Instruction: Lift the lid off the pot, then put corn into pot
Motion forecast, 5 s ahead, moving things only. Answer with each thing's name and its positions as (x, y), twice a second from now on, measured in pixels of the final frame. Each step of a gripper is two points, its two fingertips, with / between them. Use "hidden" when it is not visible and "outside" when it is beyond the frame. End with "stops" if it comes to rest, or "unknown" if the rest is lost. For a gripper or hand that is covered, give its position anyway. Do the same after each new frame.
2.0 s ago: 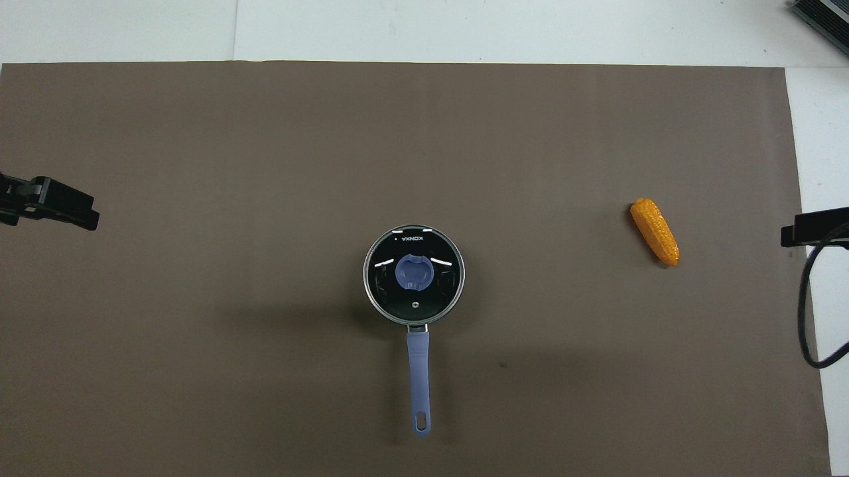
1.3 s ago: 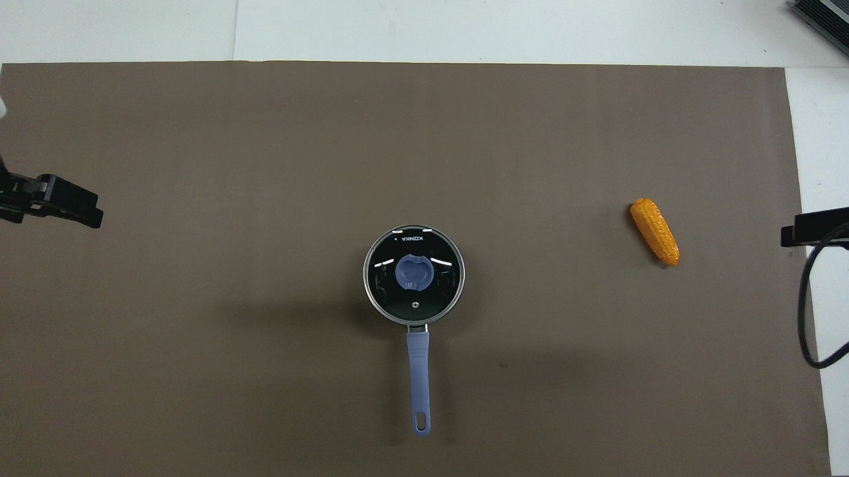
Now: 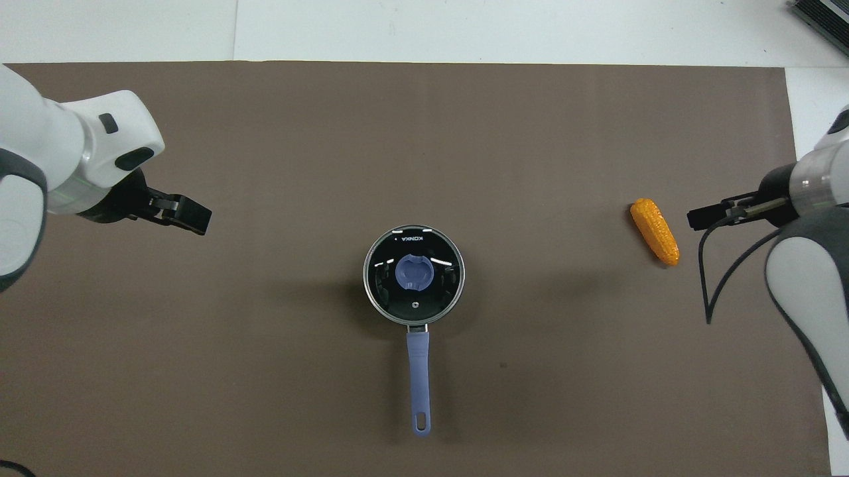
glass lid with blue knob: (414, 274) (414, 274) (414, 274) (414, 274) (414, 274) (414, 274) (413, 274) (411, 274) (409, 272) (396, 261) (341, 234)
yellow corn cob: (654, 231) (654, 231) (654, 231) (654, 231) (655, 230) (657, 229) (657, 229) (655, 229) (669, 219) (687, 207) (642, 213)
left gripper: (210, 215)/(204, 233) (302, 231)/(297, 248) (381, 239)/(375, 257) (425, 251)/(408, 269) (434, 264)/(406, 278) (433, 266)/(401, 277) (428, 267)/(401, 276) (424, 268)/(402, 276) (422, 264)/(399, 273) (407, 252)/(384, 264) (347, 223)/(327, 237)
right gripper: (688, 213)/(692, 229) (646, 213)/(653, 231) (658, 220)/(644, 234) (664, 225)/(642, 237) (667, 225)/(645, 236) (667, 225)/(646, 235) (667, 225)/(646, 235) (666, 225)/(645, 234) (679, 214)/(657, 224) (697, 200)/(673, 210) (654, 205)/(626, 214)

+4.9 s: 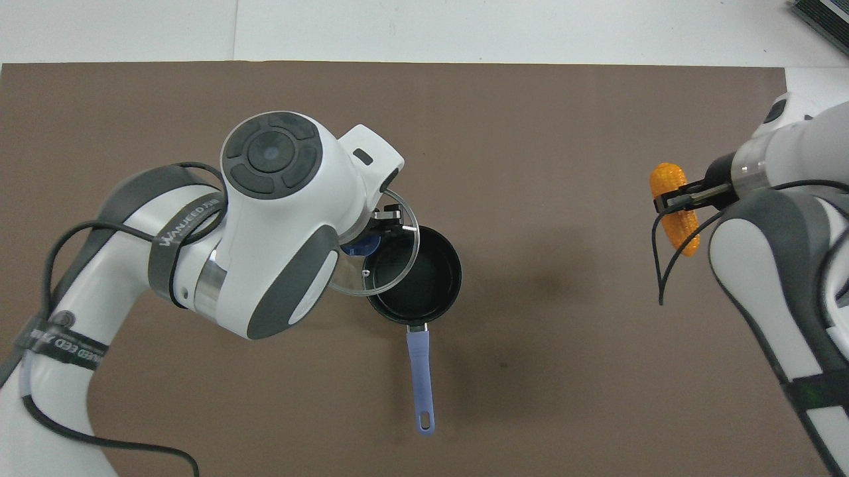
glass lid with blue knob: (366, 241) (269, 213) (208, 217) (176, 236) (160, 250) stops
yellow corn cob: (677, 208) (544, 227) (447, 248) (413, 273) (411, 279) stops
left gripper: (373, 231)/(353, 245) (274, 200)/(251, 213) (208, 202)/(186, 215) (174, 223)/(152, 234) (158, 240)/(136, 248) (169, 217)/(163, 231) (168, 201)/(166, 219) (154, 206)/(150, 223) (126, 224)/(120, 240) (96, 237)/(92, 253) (90, 235)/(86, 252)
right gripper: (688, 200)/(661, 209) (555, 219)/(525, 227) (459, 243)/(432, 251) (425, 269)/(400, 277) (423, 275)/(398, 282) (425, 274)/(393, 283) (424, 242)/(410, 254) (523, 200)/(521, 215) (651, 174)/(651, 192) (745, 190)/(745, 207) (809, 204)/(809, 221)

